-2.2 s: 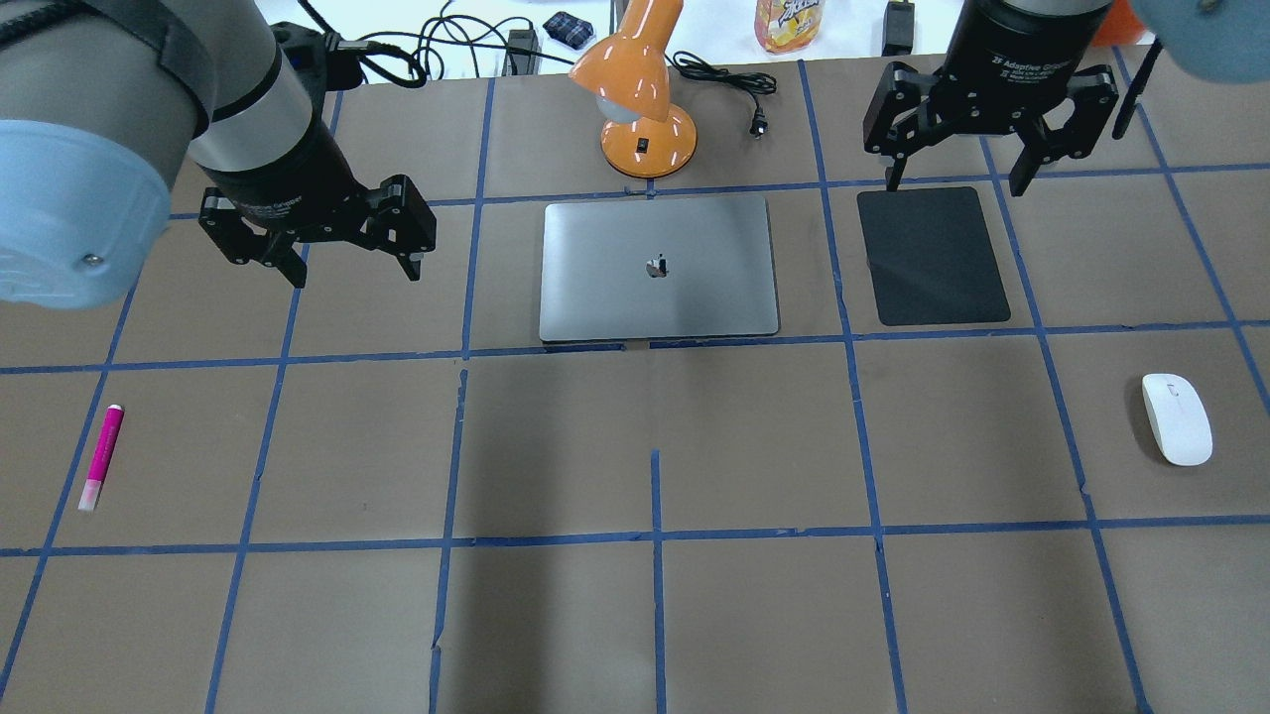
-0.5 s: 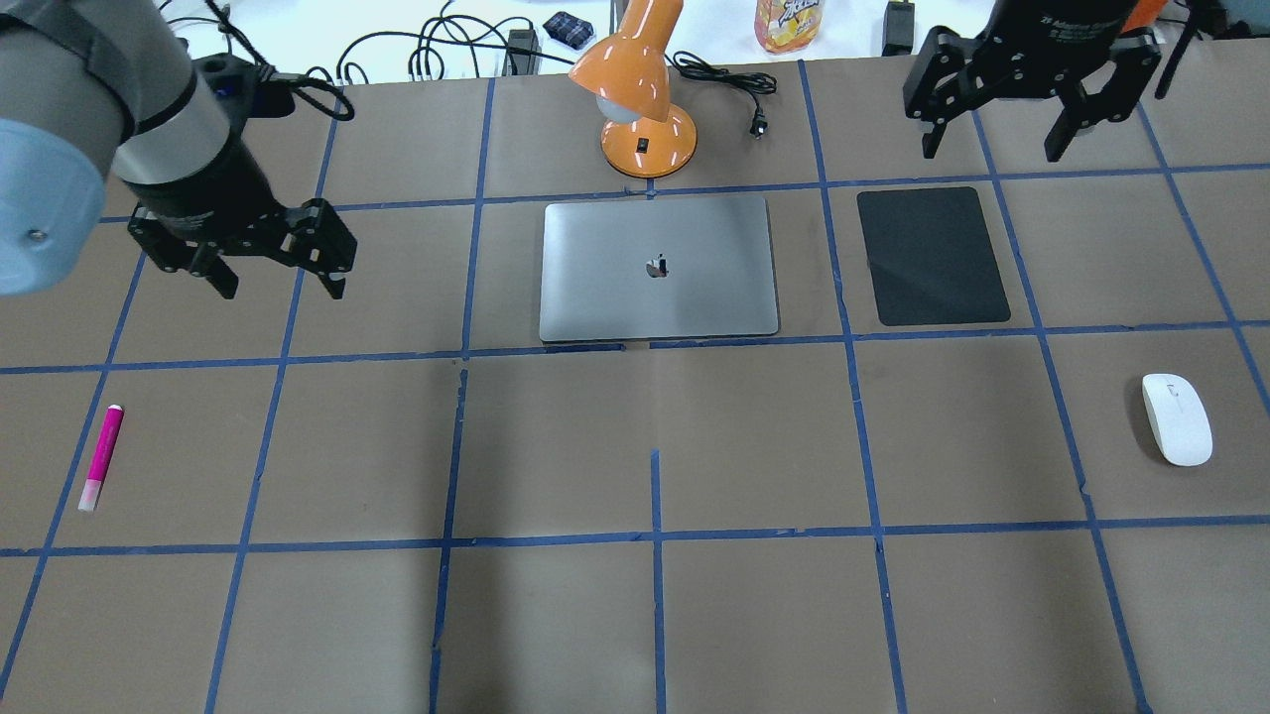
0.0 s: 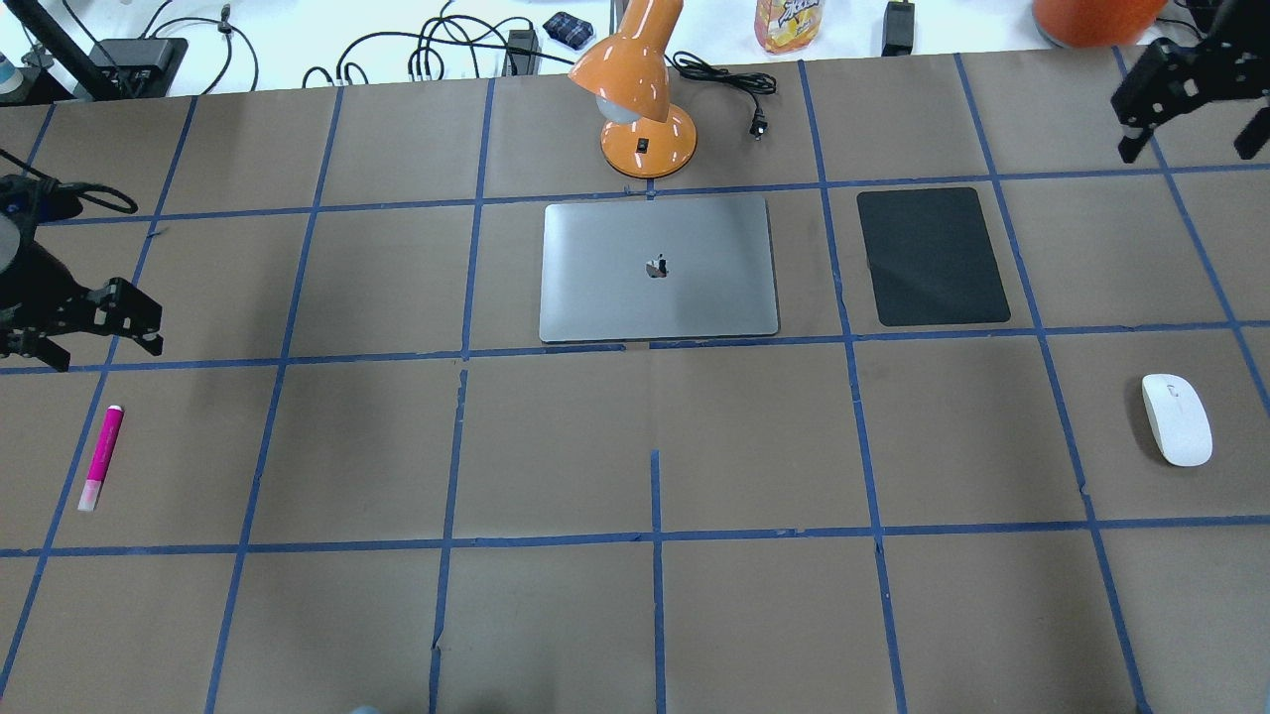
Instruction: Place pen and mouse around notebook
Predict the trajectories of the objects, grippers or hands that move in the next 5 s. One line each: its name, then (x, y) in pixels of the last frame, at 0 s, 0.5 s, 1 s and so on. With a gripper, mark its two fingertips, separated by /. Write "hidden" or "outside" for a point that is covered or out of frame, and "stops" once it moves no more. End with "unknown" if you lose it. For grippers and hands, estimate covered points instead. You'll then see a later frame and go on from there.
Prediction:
pink pen: (101, 458) (101, 458) (101, 458) (101, 458) (103, 450) (104, 442) (112, 432) (236, 400) (405, 400) (546, 413) (634, 415)
white computer mouse: (1177, 418) (1177, 418) (1177, 418) (1177, 418) (1178, 407) (1179, 395) (1173, 377) (1058, 272) (977, 247) (954, 244) (945, 242)
robot's left gripper: (76, 360)/(163, 346) (39, 422)/(115, 417) (49, 459)/(117, 450) (79, 461)/(119, 455) (92, 456)/(114, 453) (92, 454)/(106, 453) (109, 431)/(123, 429) (222, 394)/(237, 389) (417, 404)/(430, 394) (581, 414)/(585, 400) (636, 424)/(637, 410)
robot's right gripper: (1121, 156)/(1229, 153) (1173, 278)/(1265, 282) (1146, 382)/(1225, 383) (1145, 412)/(1220, 414) (1142, 417)/(1215, 419) (1149, 421)/(1199, 422) (1143, 379)/(1193, 377) (1024, 269)/(1073, 262) (935, 252)/(980, 251) (926, 237)/(969, 237) (917, 244)/(960, 244)

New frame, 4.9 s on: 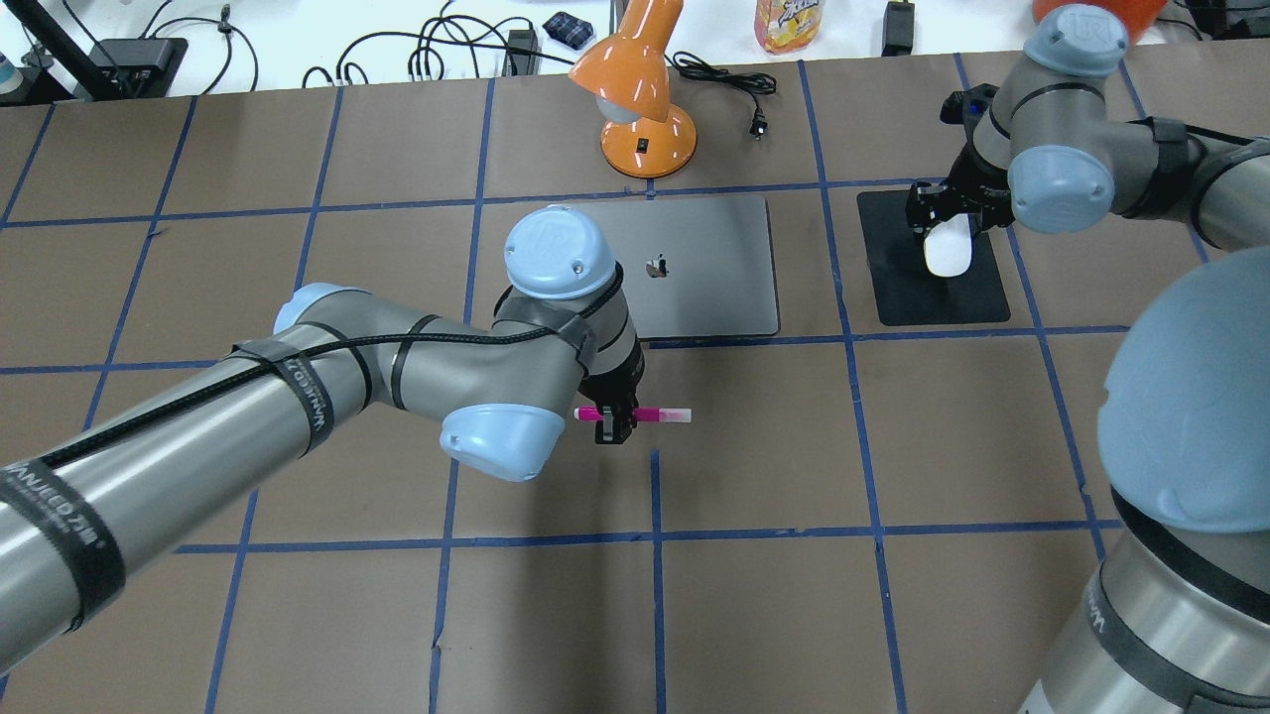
robot's left gripper: (627, 424)/(628, 410) (636, 425)/(638, 412) (635, 434)/(638, 411) (620, 427)/(637, 371) (527, 381)/(563, 316) (329, 358)/(396, 300) (253, 342)/(343, 306) (302, 284)/(402, 261) (335, 249)/(435, 231) (334, 252)/(433, 237) (309, 256)/(409, 243)
robot's right gripper: (919, 240)/(962, 240) (910, 254)/(954, 254) (909, 231)/(977, 232) (931, 213)/(1017, 215) (933, 222)/(1043, 230) (885, 231)/(999, 234) (883, 221)/(997, 222) (882, 196)/(996, 198) (882, 177)/(997, 181) stops

